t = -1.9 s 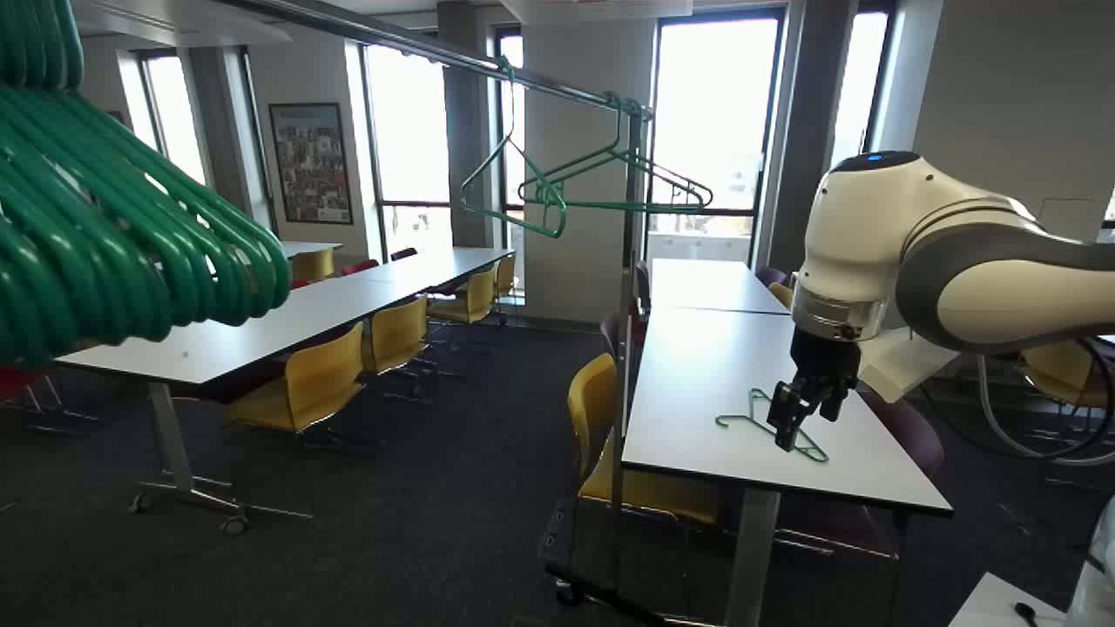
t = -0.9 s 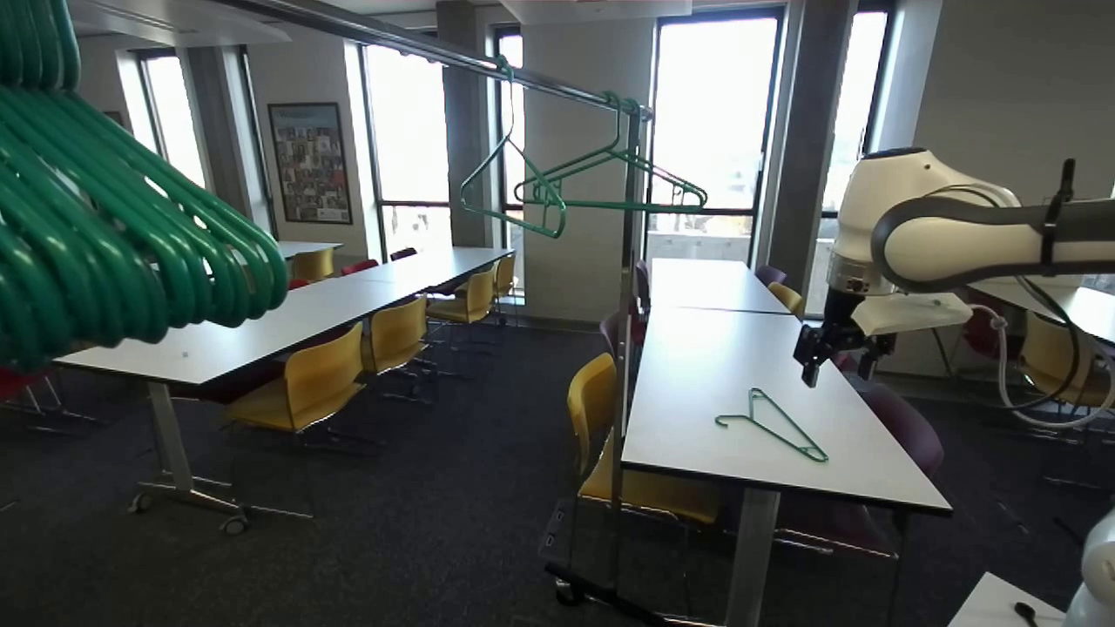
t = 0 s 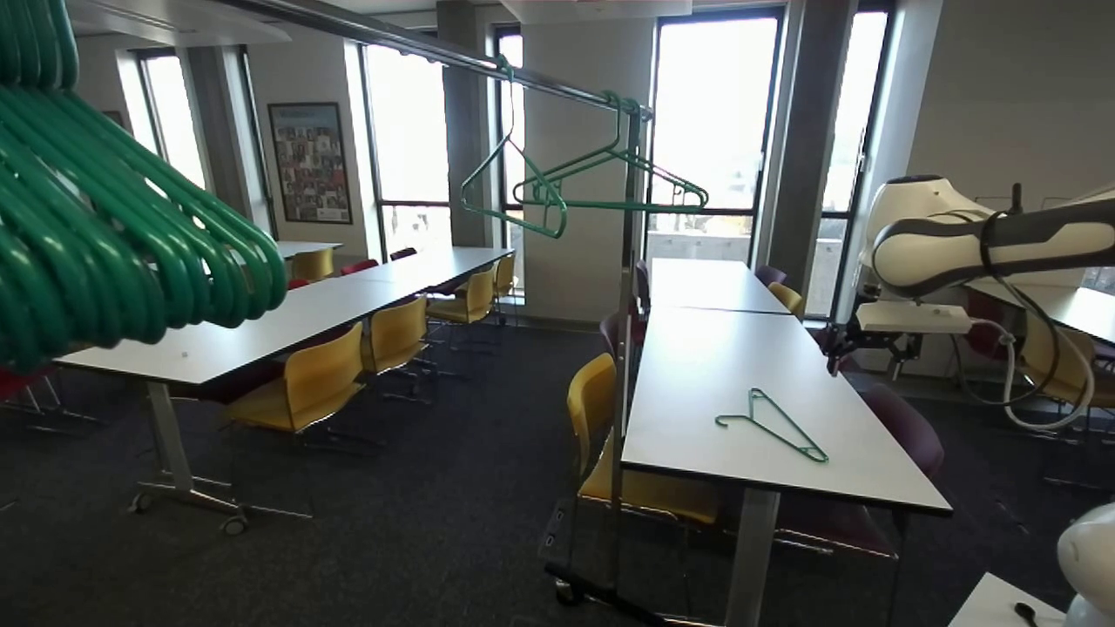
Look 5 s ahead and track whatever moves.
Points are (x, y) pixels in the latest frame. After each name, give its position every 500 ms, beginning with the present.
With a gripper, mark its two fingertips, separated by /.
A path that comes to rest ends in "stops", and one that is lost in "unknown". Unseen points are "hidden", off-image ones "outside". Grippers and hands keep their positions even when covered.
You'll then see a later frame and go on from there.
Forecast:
gripper: (887, 376)/(834, 373) (893, 367)/(846, 373) (890, 349)/(845, 354) (886, 347)/(841, 352) (877, 341)/(834, 346) (833, 355)/(800, 358) (835, 382)/(809, 388) (834, 381)/(809, 389) (834, 391)/(812, 403) (815, 429)/(798, 443) (805, 438)/(795, 452)

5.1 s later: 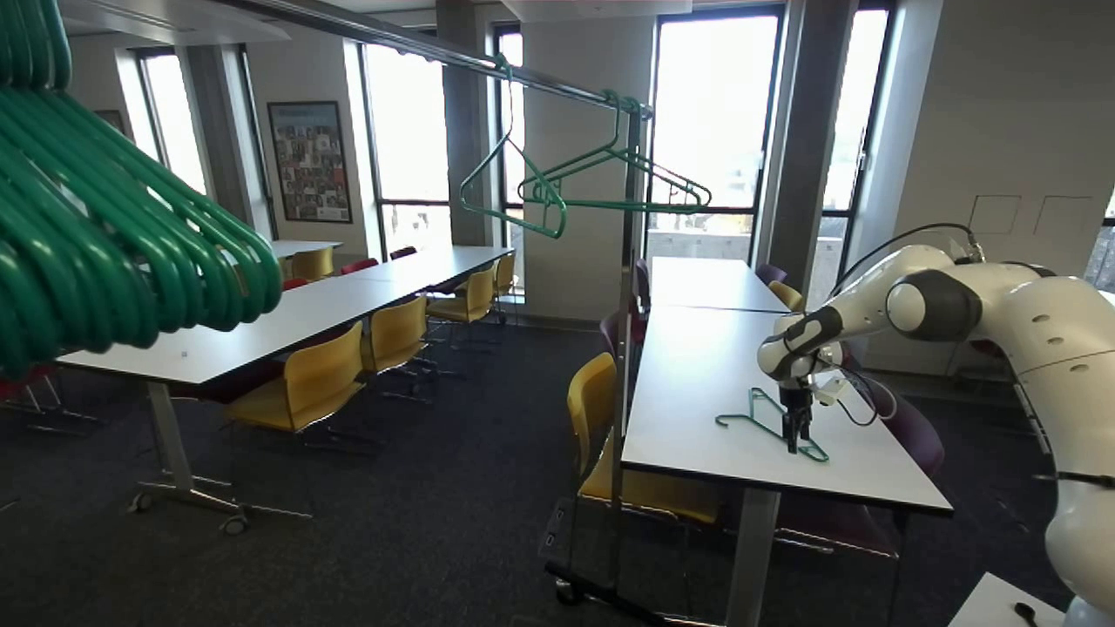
green plastic hanger: (775, 425) (775, 425) (775, 425) (775, 425) (765, 426) (752, 426) (738, 427) (726, 429) (720, 431) stops
gripper: (805, 438)/(795, 452) (807, 449)/(796, 462) (815, 452)/(804, 465) (818, 456)/(806, 470) (813, 456)/(801, 470) (786, 456)/(777, 470) (757, 457)/(751, 473) (729, 459)/(726, 477) (713, 462)/(712, 482) (704, 460)/(703, 480) (704, 457)/(702, 476)

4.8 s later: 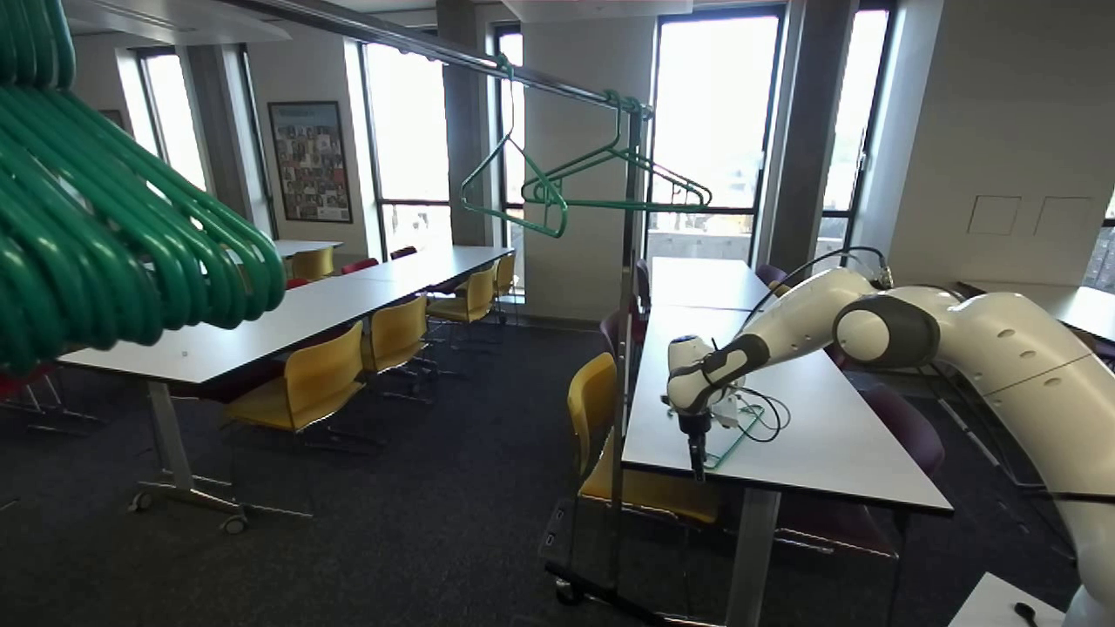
gripper: (702, 460)/(701, 480) (713, 442)/(711, 461) (747, 436)/(743, 454) (756, 436)/(763, 453) (765, 426)/(779, 443) (765, 425)/(780, 441) (754, 423)/(769, 441) (750, 423)/(765, 440) (756, 431)/(774, 444) (753, 417)/(772, 429) (751, 415)/(771, 429)

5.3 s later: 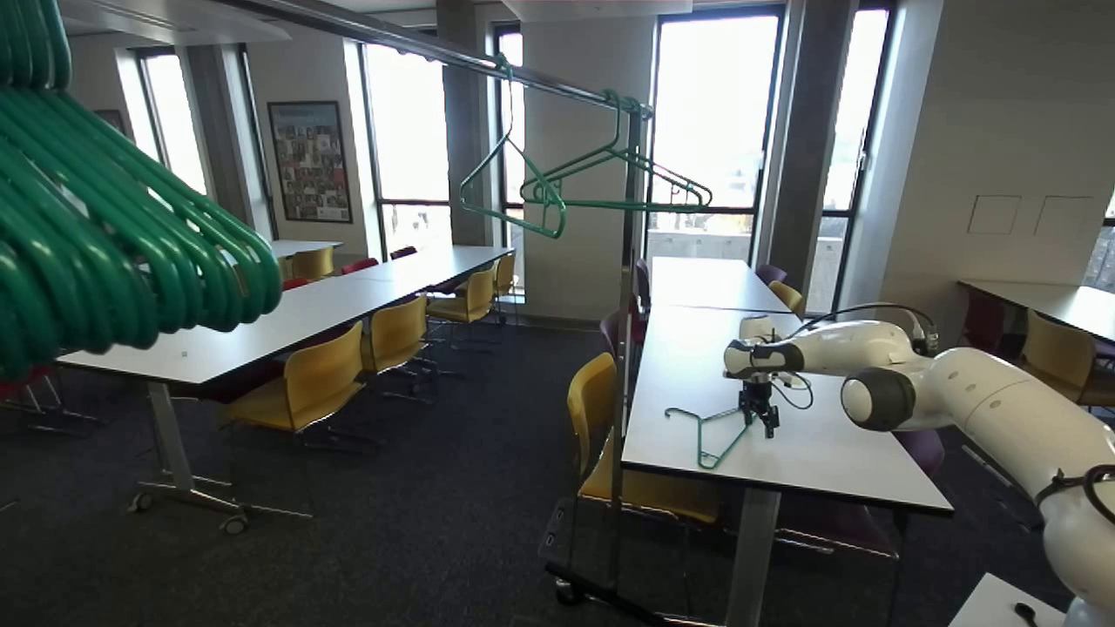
green plastic hanger: (714, 434) (714, 434) (714, 434) (716, 436) (719, 437) (724, 437) (731, 437) stops
gripper: (750, 423)/(769, 437) (749, 421)/(769, 435) (749, 423)/(770, 436) (749, 429)/(770, 442) (752, 429)/(771, 442) (750, 428)/(763, 443) (758, 436)/(771, 449) (771, 435)/(784, 446) (787, 445)/(800, 454) (767, 413)/(778, 429) (744, 423)/(757, 439)

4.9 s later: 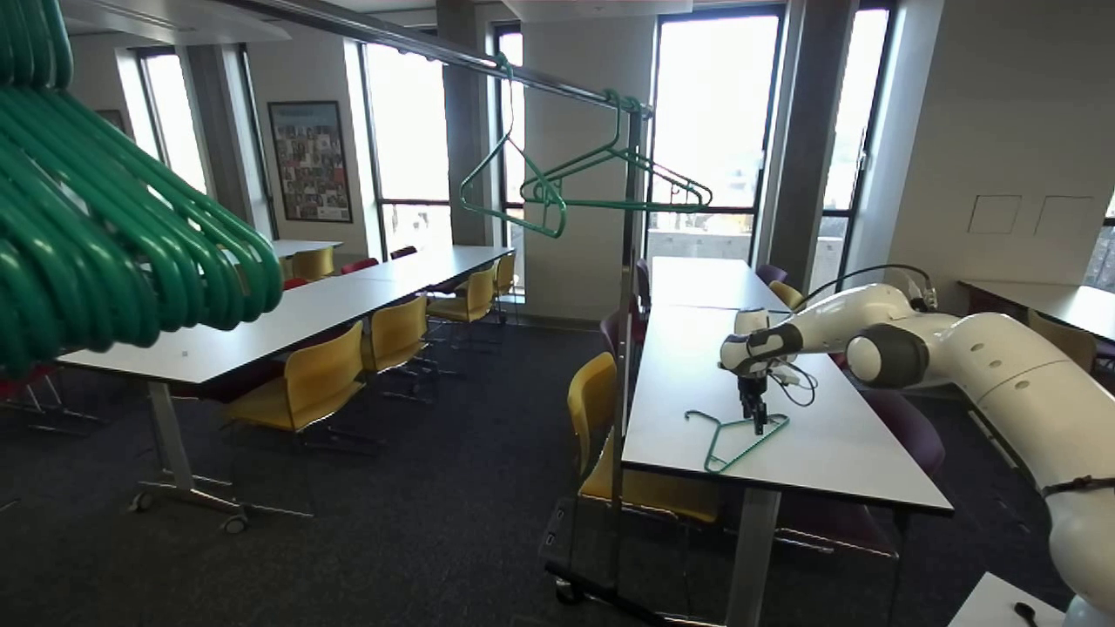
green plastic hanger: (737, 437) (737, 437) (737, 437) (739, 439) (743, 439) (746, 441) (754, 443) (762, 446) (769, 449) (772, 454) (774, 458)
gripper: (749, 417)/(760, 433) (744, 431)/(758, 446) (755, 435)/(770, 448) (764, 441)/(779, 454) (766, 444)/(781, 456) (765, 445)/(781, 458) (773, 446)/(790, 462) (785, 451)/(803, 466) (789, 457)/(808, 471) (789, 461)/(808, 475) (790, 472)/(813, 482)

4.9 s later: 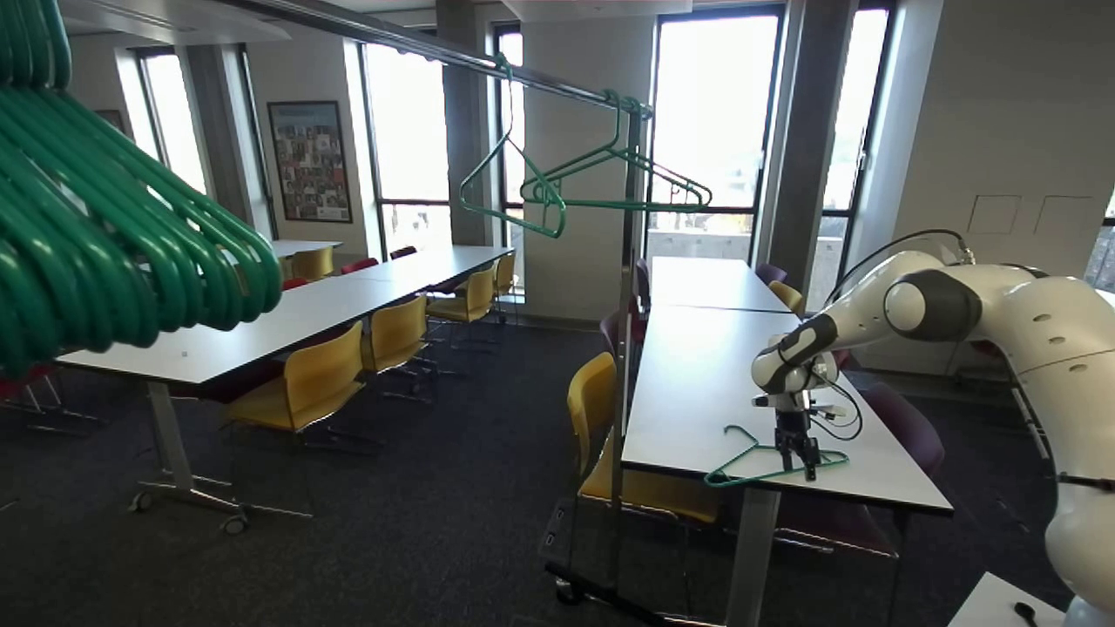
gripper: (790, 469)/(811, 480) (791, 471)/(813, 480) (785, 446)/(798, 462) (785, 446)/(795, 463) (789, 446)/(804, 463) (793, 455)/(816, 470) (793, 458)/(816, 473) (808, 470)/(832, 487) (839, 473)/(864, 493) (831, 467)/(856, 490) (818, 471)/(843, 494)

